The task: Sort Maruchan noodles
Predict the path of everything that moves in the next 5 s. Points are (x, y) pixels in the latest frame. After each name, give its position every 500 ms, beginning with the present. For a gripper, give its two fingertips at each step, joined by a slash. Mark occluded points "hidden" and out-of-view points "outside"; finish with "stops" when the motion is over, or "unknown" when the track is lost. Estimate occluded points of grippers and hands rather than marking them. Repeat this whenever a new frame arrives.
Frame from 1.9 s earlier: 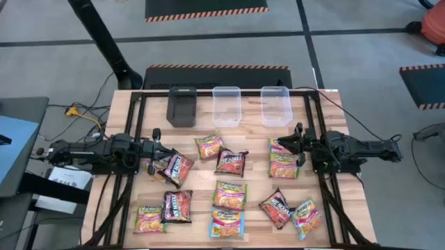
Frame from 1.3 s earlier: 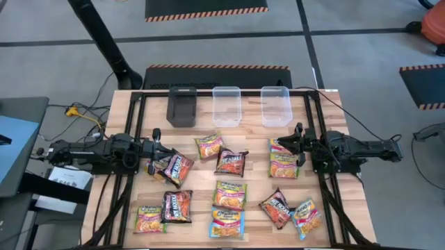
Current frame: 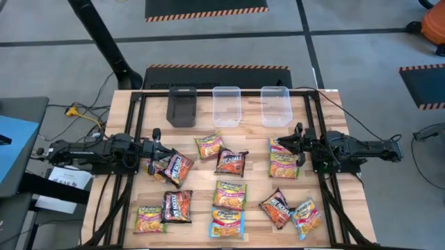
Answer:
robot's left gripper: (176, 154)/(176, 154) (176, 154)/(176, 154) (176, 154)/(176, 154) (176, 154)/(176, 154) (176, 154)/(176, 154) (176, 154)/(176, 154) (176, 154)/(176, 154) (175, 156)/(175, 156) (176, 153)/(176, 153) (176, 150)/(176, 150) (175, 138)/(175, 138)

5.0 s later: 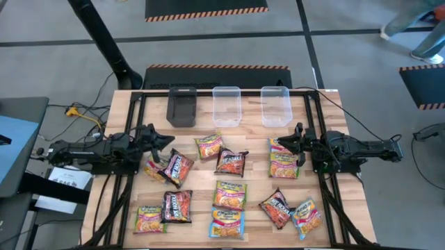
robot's left gripper: (175, 138)/(175, 138) (175, 138)/(175, 138) (174, 137)/(175, 140) (169, 126)/(170, 130) (163, 123)/(164, 126) (164, 123)/(165, 127) (163, 124)/(165, 128) (167, 129)/(170, 133) (172, 140)/(175, 144) (165, 148)/(170, 151) (167, 153)/(172, 156)
robot's right gripper: (278, 143)/(278, 139) (278, 142)/(278, 138) (278, 142)/(278, 138) (278, 142)/(278, 138) (286, 135)/(285, 130) (288, 133)/(288, 129) (288, 133)/(288, 129) (286, 135)/(286, 130) (283, 137)/(284, 132) (282, 138)/(282, 134) (281, 139)/(281, 134)

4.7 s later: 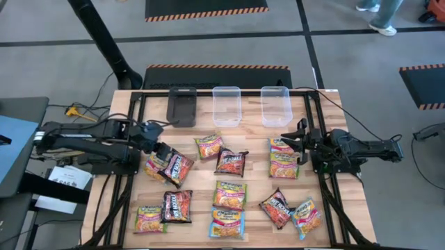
black and orange noodle packet: (176, 168) (176, 168) (176, 168) (176, 168) (177, 169) (177, 169) (178, 166) (179, 160) (179, 152) (177, 144) (177, 140)
robot's left gripper: (166, 149)/(170, 152) (167, 155)/(172, 158) (168, 158)/(173, 161) (169, 159)/(175, 163) (172, 161)/(177, 165) (174, 163)/(176, 164) (177, 163)/(177, 163) (182, 158)/(182, 158) (183, 149)/(183, 149) (181, 141)/(181, 141) (181, 138)/(181, 138)

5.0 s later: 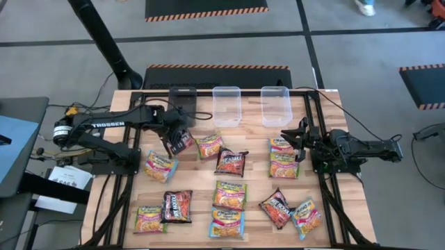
black and orange noodle packet: (177, 140) (177, 125) (178, 111) (179, 102) (181, 98) (183, 95) (183, 97) (183, 99) (182, 100) stops
robot's left gripper: (181, 138)/(181, 138) (181, 130)/(181, 130) (179, 106)/(179, 106) (183, 92)/(183, 92) (180, 84)/(180, 84) (189, 92)/(189, 92) (193, 95)/(193, 95) (192, 99)/(192, 99) (189, 102)/(189, 102) (191, 104)/(191, 104) (190, 96)/(190, 96)

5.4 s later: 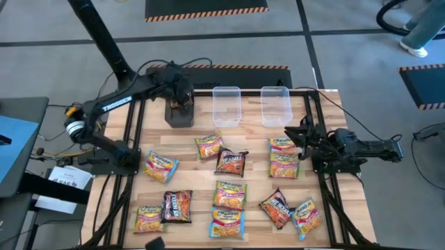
green and pink Maruchan packet: (284, 165) (284, 165) (284, 165) (284, 165) (284, 165) (285, 166) (285, 166) (287, 169) (286, 171) (279, 171) (271, 171)
robot's left gripper: (191, 99)/(191, 99) (198, 111)/(198, 111) (200, 115)/(200, 115) stops
robot's right gripper: (285, 131)/(285, 127) (300, 122)/(301, 116) (308, 111)/(311, 99) (290, 123)/(294, 114) (283, 142)/(288, 134) (285, 156)/(290, 148) (283, 164)/(289, 156) (285, 169)/(290, 161) (285, 171)/(289, 166) (286, 171)/(286, 171) (269, 169)/(269, 168)

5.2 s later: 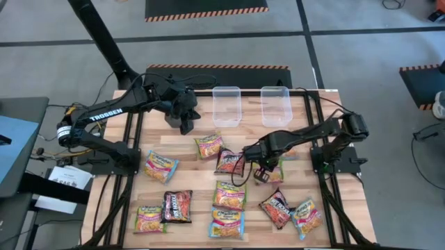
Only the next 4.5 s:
green and pink Maruchan packet: (268, 171) (268, 171) (268, 171) (268, 171) (267, 170) (264, 162) (265, 144) (270, 121) (274, 98) (277, 88)
robot's right gripper: (268, 169)/(268, 168) (267, 183)/(269, 176) (265, 181)/(270, 171) (265, 182)/(269, 174) (264, 178)/(265, 178) (260, 172)/(260, 172) (256, 142)/(257, 141) (265, 102)/(266, 102) (273, 89)/(273, 89) (273, 93)/(274, 93)

